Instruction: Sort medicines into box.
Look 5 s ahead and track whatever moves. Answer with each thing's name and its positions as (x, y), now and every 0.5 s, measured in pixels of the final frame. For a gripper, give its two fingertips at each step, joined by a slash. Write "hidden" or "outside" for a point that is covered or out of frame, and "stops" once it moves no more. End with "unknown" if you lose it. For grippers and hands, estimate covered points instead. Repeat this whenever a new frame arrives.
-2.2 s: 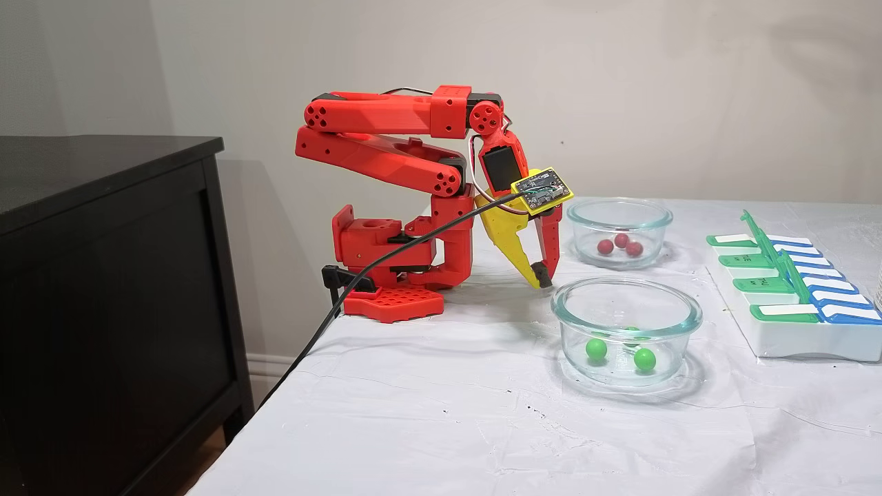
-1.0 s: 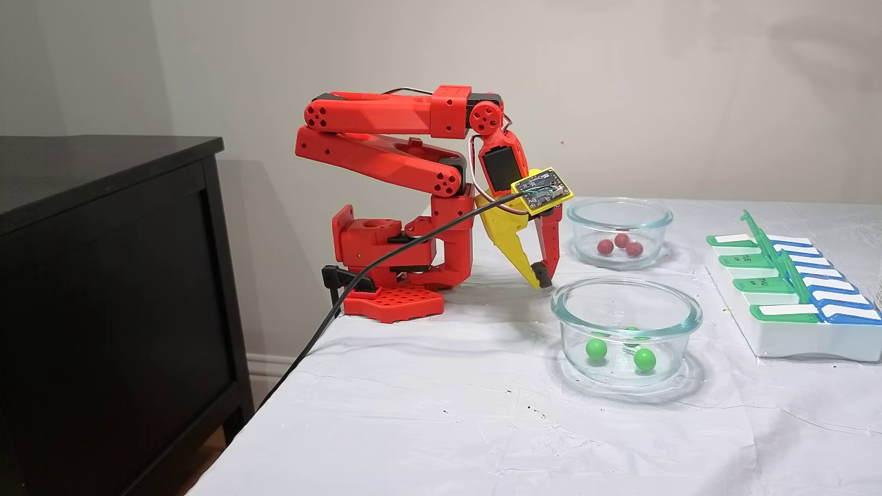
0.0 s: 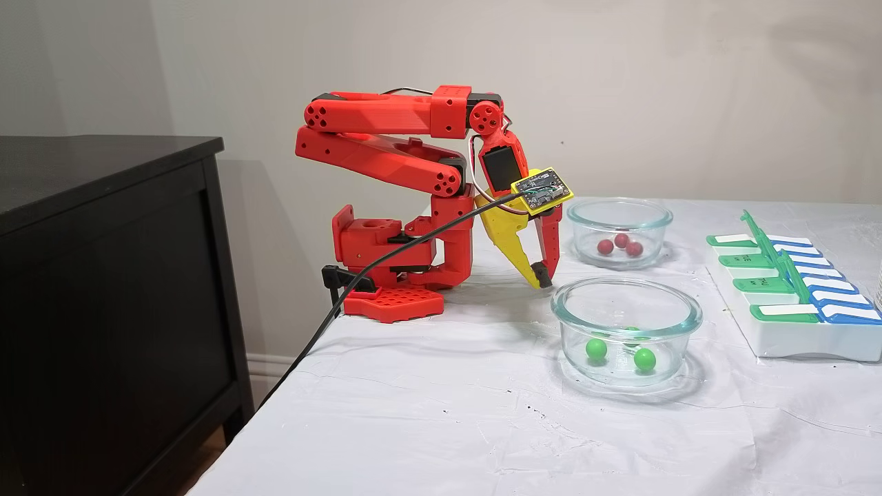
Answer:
red and yellow gripper: (537, 288)/(547, 285) (537, 288)/(547, 285) (537, 288)/(547, 285) (537, 288)/(547, 285) (546, 257)/(555, 253) (555, 226)/(564, 220) (595, 161)/(605, 154) (602, 172)/(612, 168) (599, 188)/(612, 184) (596, 205)/(612, 201) (603, 213)/(623, 208)

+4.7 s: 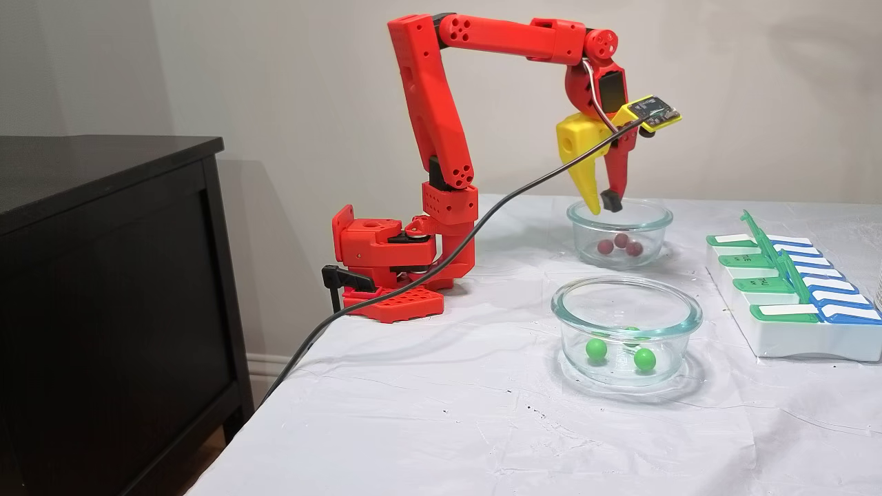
red ball: (622, 240) (622, 240) (622, 240) (622, 240) (622, 240) (618, 241) (614, 241) (610, 240) (608, 236) (609, 228) (610, 219)
red and yellow gripper: (597, 214)/(616, 209) (608, 213)/(628, 206) (613, 215)/(634, 209) (611, 224)/(631, 218) (607, 233)/(626, 227) (603, 244)/(622, 239) (598, 246)/(618, 242) (594, 246)/(614, 243) (593, 243)/(613, 240) (597, 236)/(615, 232) (601, 229)/(618, 225)

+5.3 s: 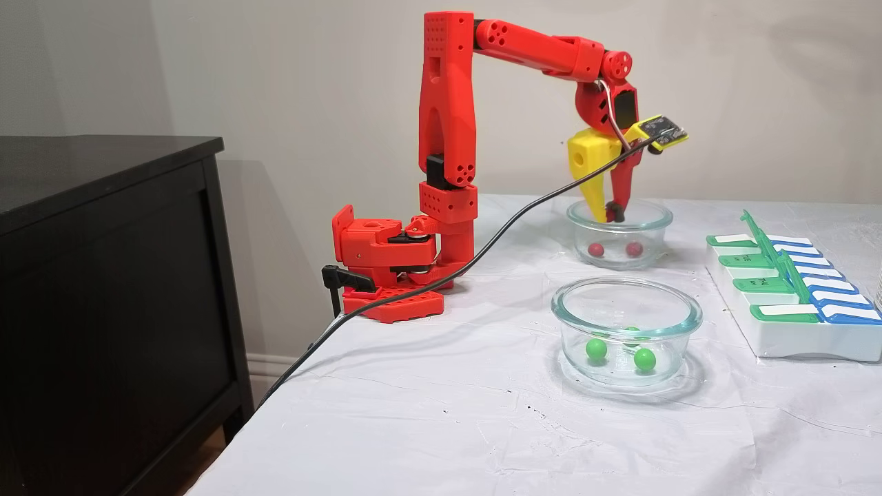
red ball: (611, 215) (640, 215) (670, 216) (696, 223) (715, 235) (723, 232) (733, 230) hidden hidden hidden hidden
red and yellow gripper: (604, 225)/(619, 220) (633, 226)/(650, 221) (663, 228)/(680, 221) (690, 236)/(708, 228) (709, 249)/(728, 240) (717, 246)/(736, 236) (726, 242)/(746, 232) (711, 245)/(728, 237) (684, 237)/(696, 232) (641, 213)/(651, 211) (607, 207)/(617, 204)

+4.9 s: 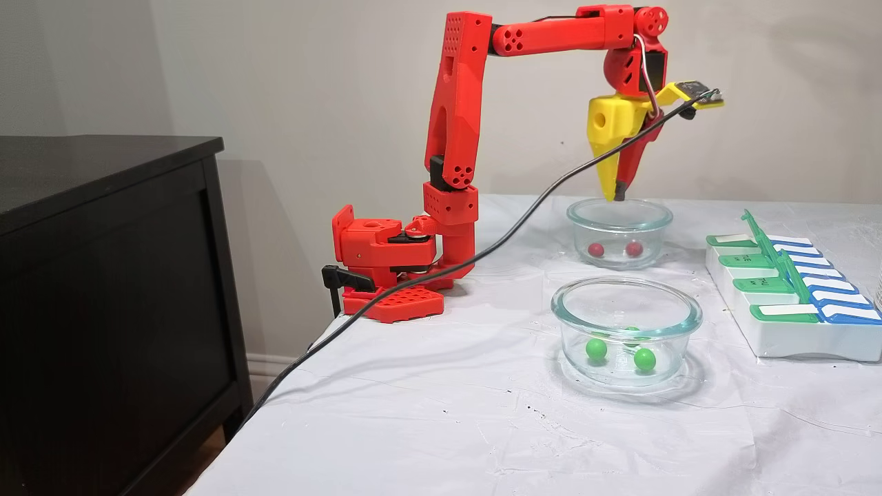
red ball: (595, 249) (595, 249) (595, 249) (595, 249) (595, 249) (600, 249) (604, 249) (605, 249) (606, 249) (606, 249) (614, 247)
red and yellow gripper: (609, 204)/(619, 201) (599, 222)/(612, 217) (591, 237)/(607, 232) (591, 243)/(609, 239) (593, 246)/(611, 242) (593, 251)/(611, 247) (594, 254)/(613, 250) (597, 255)/(616, 251) (599, 256)/(619, 252) stops

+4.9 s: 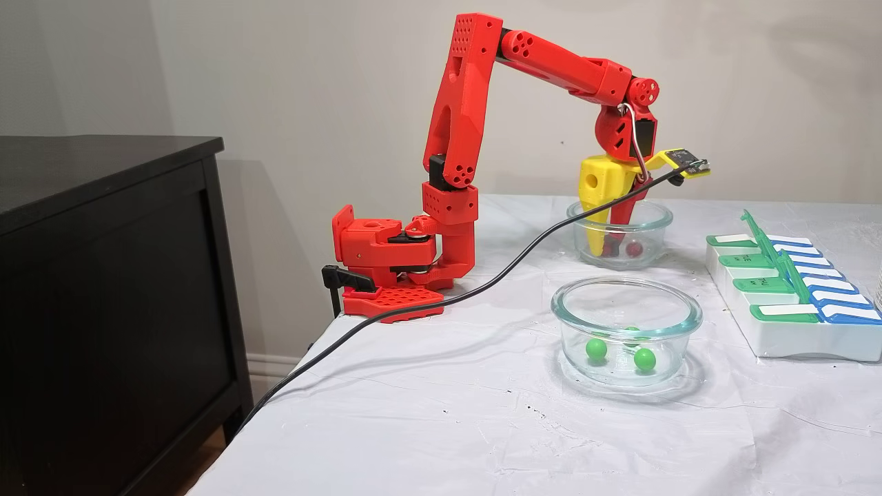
red ball: (606, 249) (645, 238) (683, 226) (715, 218) (721, 227) (726, 241) (730, 260) (736, 262) (745, 260) (748, 278) hidden
red and yellow gripper: (597, 256)/(612, 254) (635, 246)/(653, 242) (673, 236)/(695, 230) (705, 229)/(729, 222) (711, 239)/(735, 231) (716, 253)/(739, 245) (720, 271)/(742, 264) (726, 273)/(748, 266) (736, 272)/(758, 263) (736, 268)/(763, 255) (703, 241)/(715, 235)

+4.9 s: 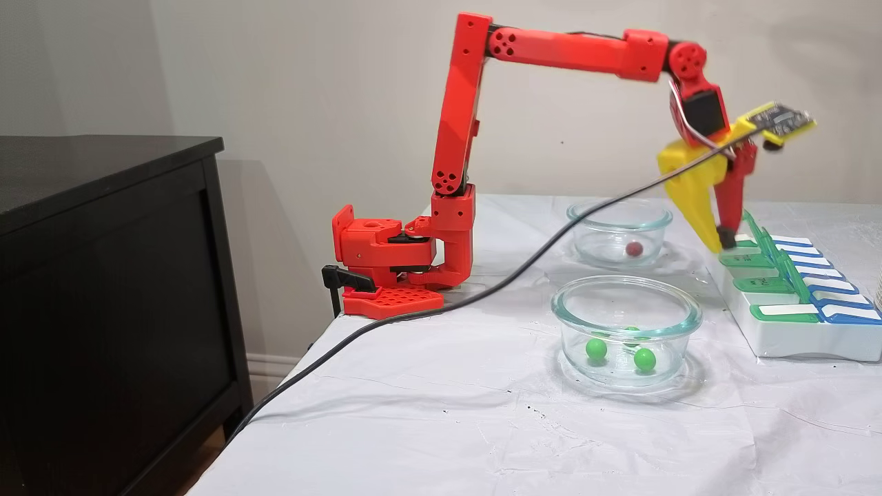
red ball: (634, 249) (634, 249) (634, 249) (634, 249) (634, 249) (634, 249) (634, 249) (635, 249) (637, 248) (640, 248) (617, 230)
red and yellow gripper: (718, 254)/(730, 247) (644, 192)/(655, 187) (620, 224)/(631, 219) (622, 227)/(635, 217) (623, 234)/(636, 222) (623, 247)/(634, 234) (625, 253)/(634, 241) (631, 257)/(637, 246) (636, 258)/(640, 247) (641, 257)/(642, 247) (612, 239)/(621, 231)

